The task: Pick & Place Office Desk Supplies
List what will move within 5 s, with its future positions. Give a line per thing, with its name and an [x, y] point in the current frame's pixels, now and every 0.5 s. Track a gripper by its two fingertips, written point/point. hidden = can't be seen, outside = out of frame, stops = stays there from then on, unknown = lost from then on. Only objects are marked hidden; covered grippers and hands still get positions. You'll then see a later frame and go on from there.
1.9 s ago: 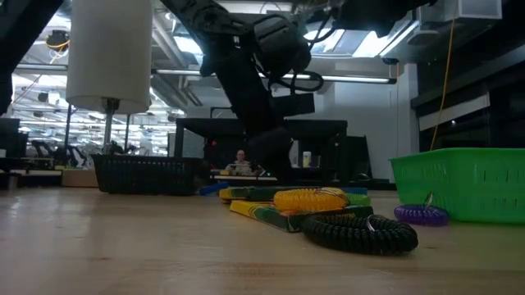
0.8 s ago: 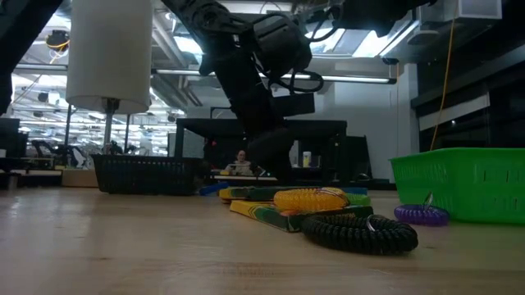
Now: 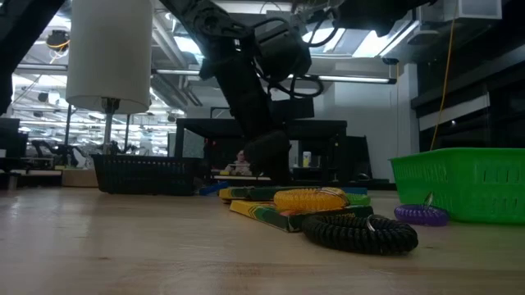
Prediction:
teal-blue scissors: [323, 192] [323, 192] [323, 192] [310, 162] [236, 130] [173, 118] [153, 158] [144, 167] [142, 166] stops
robot's left gripper: [289, 186]/[290, 192] [284, 200]/[286, 206] [292, 200]/[292, 200] [286, 139]/[286, 139] [212, 85]/[212, 85] [172, 74]/[172, 74] [146, 142]/[146, 142] [138, 161]/[138, 162] [165, 138]/[163, 144] [184, 115]/[184, 121] [267, 56]/[271, 57]
robot's right gripper: [332, 17]/[332, 27] [332, 16]/[332, 26] [332, 16]/[332, 26] [332, 18]/[332, 27] [333, 18]/[332, 28] [332, 17]/[332, 27] [332, 17]/[332, 27] [332, 17]/[332, 27] [332, 17]/[332, 28] [333, 18]/[333, 28] [330, 31]/[329, 37]

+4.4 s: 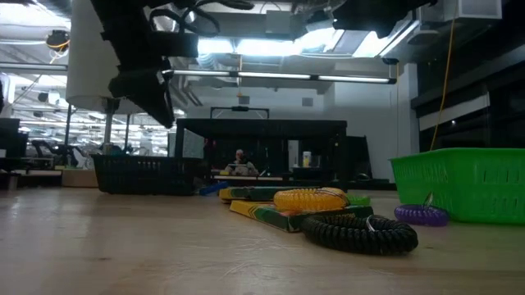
robot's left gripper: [173, 121]/[172, 127] [259, 65]/[263, 66] [273, 55]/[276, 55] [270, 61]/[272, 61] [270, 62]/[272, 62] [268, 64]/[270, 64] [272, 46]/[273, 45] [264, 33]/[265, 33] [250, 34]/[252, 38] [251, 44]/[252, 46] [231, 108]/[232, 108]
robot's right gripper: [333, 18]/[333, 28] [332, 20]/[331, 30] [323, 85]/[323, 85] [341, 115]/[341, 115] [339, 134]/[339, 134] [338, 136]/[338, 136] [331, 124]/[331, 124] [324, 115]/[324, 116] [306, 102]/[306, 103] [304, 97]/[303, 97] [296, 89]/[296, 89]

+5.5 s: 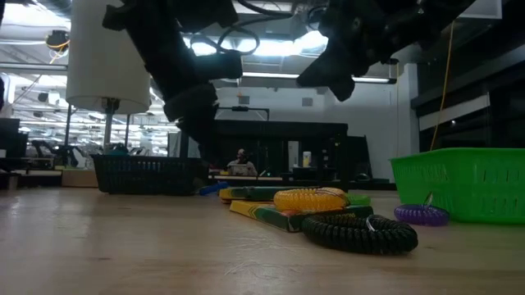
blue coil keychain: [218, 189] [218, 189] [217, 190] [217, 190] [215, 190] [212, 183] [99, 58] hidden hidden hidden hidden
black plastic basket: [149, 175] [149, 175] [139, 174] [128, 174] stops
robot's left gripper: [221, 154]/[222, 157] [221, 154]/[223, 160] [219, 173]/[222, 181] [216, 184]/[218, 194] [215, 191]/[216, 194] [220, 178]/[220, 178] outside outside outside outside [169, 13]/outside
robot's right gripper: [297, 82]/[297, 84] [297, 78]/[297, 90] [297, 75]/[297, 91] stops

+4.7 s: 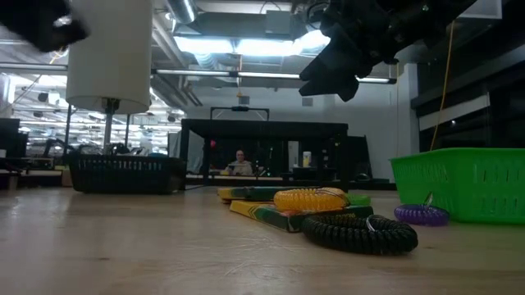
yellow coil keychain: [310, 200] [310, 200] [310, 200] [310, 200] [311, 201] [305, 189] [270, 125] [158, 51] [29, 69] hidden hidden
black coil keychain: [359, 234] [359, 234] [359, 234] [359, 234] [366, 235] [371, 237] stops
robot's left gripper: [43, 45]/[2, 5] [212, 34]/[196, 14] [289, 138]/[277, 134] [305, 158]/[283, 165] [301, 191]/[279, 199] [296, 201]/[279, 206] [272, 158]/[270, 158] outside outside outside outside

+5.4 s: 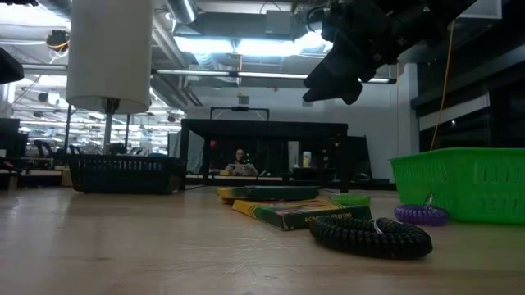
black coil keychain: [371, 237] [371, 237] [371, 237] [371, 237] [371, 237] [371, 237] [371, 237] [363, 215] [345, 162] [326, 108] hidden
robot's left gripper: outside [100, 84]/[71, 65] [213, 46]/[187, 16] [271, 143]/[245, 128] [296, 133]/[266, 117] [309, 117]/[277, 97] [336, 116]/[304, 100] [350, 207]/[324, 208] [350, 236]/[328, 246] [320, 205]/[319, 205] outside
robot's right gripper: [304, 86]/[303, 100] [302, 84]/[302, 98] [302, 84]/[302, 98] [302, 84]/[302, 99] [315, 84]/[314, 97] [328, 22]/[319, 42] outside outside outside outside outside

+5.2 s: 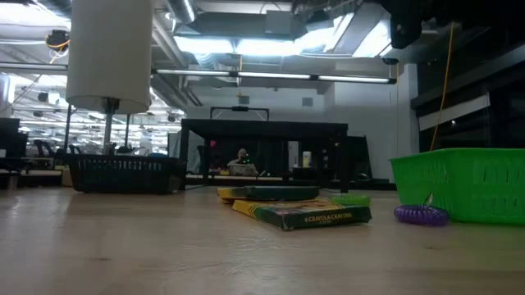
robot's left gripper: outside outside outside outside outside [171, 62]/[152, 39] [263, 88]/[259, 72] [327, 145]/[328, 140] [370, 167]/[372, 171] [344, 195]/[346, 200] [336, 218]/[336, 224]

